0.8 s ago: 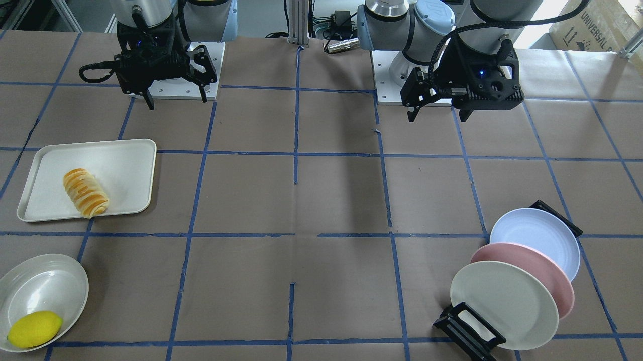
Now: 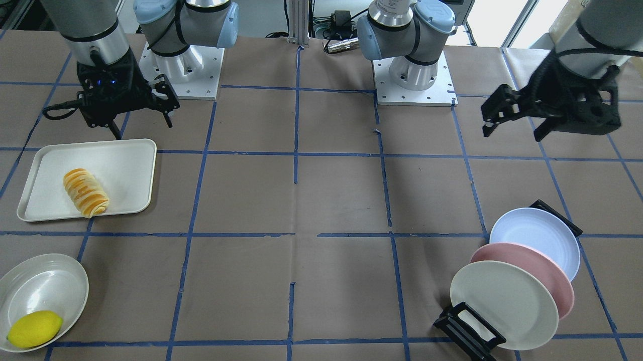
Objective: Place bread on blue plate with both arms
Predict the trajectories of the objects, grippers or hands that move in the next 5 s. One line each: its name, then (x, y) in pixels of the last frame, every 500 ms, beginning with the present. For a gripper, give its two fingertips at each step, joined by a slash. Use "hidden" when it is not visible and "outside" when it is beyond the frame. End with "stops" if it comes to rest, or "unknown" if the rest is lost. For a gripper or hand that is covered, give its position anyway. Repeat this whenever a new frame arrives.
striped bread roll: (85, 193) (85, 193) (85, 193) (85, 193) (87, 168) (90, 142) (111, 121) (142, 103) (161, 92) stops
blue plate: (535, 248) (535, 248) (535, 248) (535, 248) (535, 248) (535, 248) (545, 239) (561, 227) (550, 213) (500, 196) (450, 179)
robot's left gripper: (530, 138)/(483, 134) (609, 175)/(566, 170) (637, 238)/(603, 232) (600, 254)/(576, 249) (574, 249)/(556, 246) (563, 249)/(553, 247) (565, 248)/(563, 247) (586, 238)/(583, 237) (616, 203)/(613, 202) (594, 172)/(590, 171) (498, 173)/(494, 172)
robot's right gripper: (172, 126)/(125, 137) (145, 166)/(103, 180) (115, 199)/(75, 214) (110, 198)/(74, 211) (107, 192)/(93, 198) (98, 164)/(93, 165) (114, 117)/(109, 118) (162, 100)/(157, 101) stops

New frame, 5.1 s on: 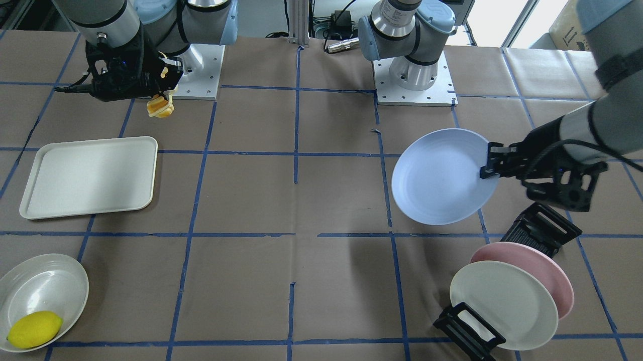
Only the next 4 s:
striped bread roll: (161, 93) (162, 96) (164, 100) (179, 125) (208, 177) (230, 202) (249, 220) (269, 238) (278, 245)
blue plate: (444, 176) (381, 194) (317, 212) (284, 224) (284, 230) stops
robot's left gripper: (484, 176)/(480, 175) (388, 199)/(384, 198) (327, 216)/(323, 215) (321, 225)/(317, 224) (332, 225)/(320, 222) (400, 207)/(360, 200) (447, 165)/(401, 161) (476, 133)/(425, 132) (475, 134)/(426, 134)
robot's right gripper: (166, 101)/(161, 102) (166, 102)/(161, 103) (168, 102)/(162, 103) (181, 133)/(176, 133) (219, 178)/(214, 179) (251, 218)/(246, 220) (285, 241)/(276, 244) (295, 236)/(263, 246) (271, 235)/(228, 245)

